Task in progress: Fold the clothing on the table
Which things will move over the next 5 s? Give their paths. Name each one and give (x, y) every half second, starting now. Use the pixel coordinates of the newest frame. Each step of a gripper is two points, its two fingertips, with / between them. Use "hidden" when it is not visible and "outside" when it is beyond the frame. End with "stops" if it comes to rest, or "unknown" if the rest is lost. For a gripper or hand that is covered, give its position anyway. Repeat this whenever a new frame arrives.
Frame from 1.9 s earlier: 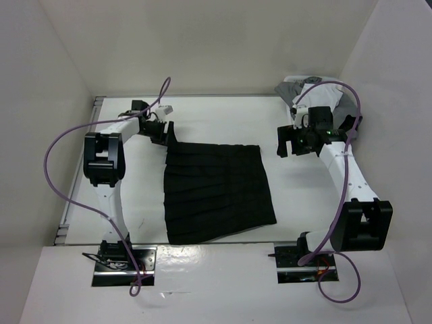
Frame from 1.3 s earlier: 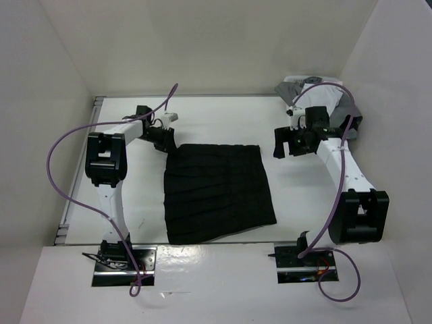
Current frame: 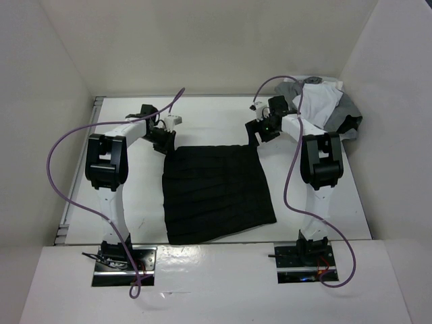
black pleated skirt: (215, 192) (215, 191) (215, 191) (217, 189) (222, 184) (224, 181) (225, 180) (225, 180) (225, 180) (225, 180) (221, 173)
robot's left gripper: (175, 157)/(176, 157) (177, 154)/(178, 154) (177, 154)/(178, 154) (178, 154)/(178, 155) (177, 136)/(177, 136) (171, 131)/(182, 137) (182, 122)/(192, 134) (177, 133)/(184, 147) (178, 134)/(185, 148) (186, 134)/(191, 145) (188, 143)/(188, 143)
robot's right gripper: (249, 146)/(263, 139) (244, 150)/(255, 141) (246, 154)/(256, 145) (251, 152)/(252, 150) (255, 138)/(256, 137) (255, 138)/(255, 138) stops

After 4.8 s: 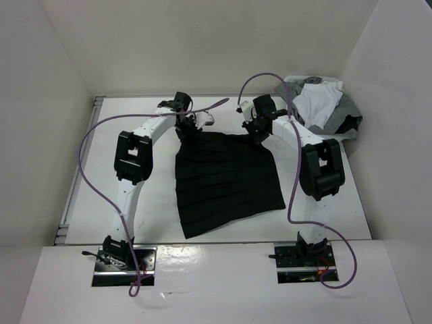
black pleated skirt: (225, 180) (215, 165) (216, 154) (221, 156) (220, 167) (218, 176) (219, 181) (219, 181) (219, 182) (218, 184) (215, 188)
robot's left gripper: (189, 141)/(190, 144) (182, 131)/(182, 131) (180, 100)/(180, 100) (179, 127)/(179, 127) (175, 158)/(175, 158) (172, 164)/(173, 165) (166, 163)/(169, 167) (147, 164)/(156, 170) (134, 164)/(146, 169) stops
robot's right gripper: (253, 142)/(254, 141) (254, 139)/(254, 139) (256, 116)/(257, 116) (261, 129)/(261, 129) (257, 152)/(257, 151) (255, 183)/(256, 182) (254, 215)/(257, 200) (239, 201)/(246, 183) (232, 205)/(239, 189) (229, 225)/(230, 209) (228, 209)/(233, 193)

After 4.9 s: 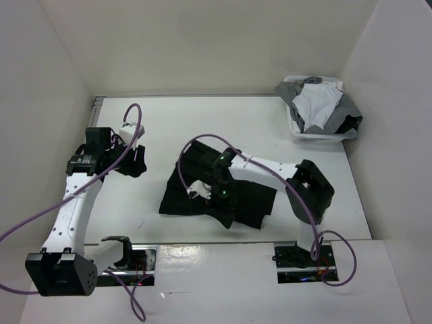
black pleated skirt: (215, 188) (215, 189) (216, 187) (218, 177) (218, 166) (209, 158) (209, 158) (209, 158) (209, 158) (209, 160) (207, 165)
robot's left gripper: (134, 163)/(146, 168) (135, 163)/(147, 168) (135, 163)/(147, 168) (135, 163)/(147, 168) (132, 163)/(144, 168) (132, 164)/(144, 169) (152, 158)/(165, 163) (159, 150)/(173, 153) (160, 146)/(174, 148) (174, 153)/(177, 153) (170, 165)/(170, 165)
robot's right gripper: (227, 227)/(228, 210) (235, 193)/(246, 177) (237, 198)/(250, 182) (246, 194)/(258, 179) (245, 166)/(252, 147) (229, 152)/(238, 133) (270, 147)/(289, 133) (283, 161)/(304, 150) (286, 162)/(308, 153) (287, 163)/(308, 154) (275, 165)/(293, 158)

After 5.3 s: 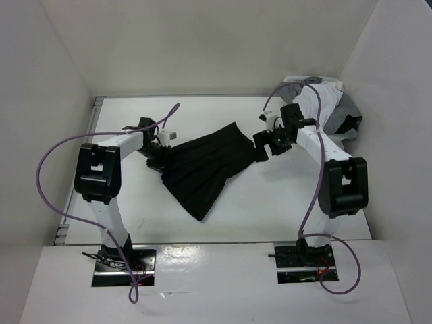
black pleated skirt: (206, 168) (207, 168) (208, 168) (209, 167) (209, 167) (205, 173) (198, 180) (192, 188) stops
robot's left gripper: (168, 175)/(168, 175) (169, 175)/(169, 175) (171, 176)/(171, 176) (171, 176)/(171, 176) (171, 176)/(171, 176) (172, 175)/(172, 175) (171, 176)/(171, 176) (171, 176)/(171, 176) (171, 175)/(171, 175) (150, 164)/(166, 167) (160, 166)/(174, 173)
robot's right gripper: (257, 160)/(272, 153) (249, 153)/(263, 146) (245, 149)/(258, 143) (239, 148)/(249, 143) (245, 146)/(245, 146) (236, 140)/(236, 140) (208, 156)/(208, 156) (187, 167)/(187, 167) (173, 200)/(178, 179) (218, 159)/(229, 138) (273, 152)/(293, 139)

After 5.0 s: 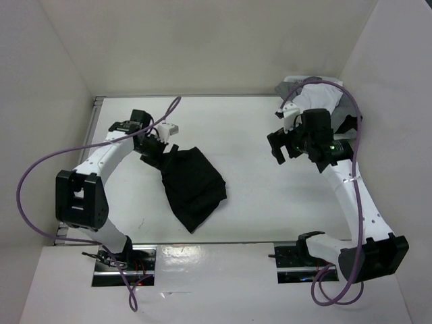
black pleated skirt: (192, 188) (192, 188) (192, 188) (192, 188) (189, 184) (184, 180) (184, 179) (184, 179) (188, 182) (195, 186) (202, 190)
robot's left gripper: (160, 166)/(174, 173) (165, 178)/(179, 186) (167, 176)/(181, 185) (168, 176)/(177, 182) (172, 176)/(172, 176) (165, 160)/(171, 165) (150, 160)/(166, 171) (167, 156)/(181, 168) (176, 164)/(190, 176) (198, 180)/(208, 197) (184, 146)/(199, 164)
robot's right gripper: (273, 152)/(293, 139) (274, 153)/(294, 141) (274, 154)/(295, 142) (275, 154)/(295, 142) (276, 155)/(296, 144) (275, 156)/(295, 144) (276, 159)/(295, 147) (291, 161)/(314, 152) stops

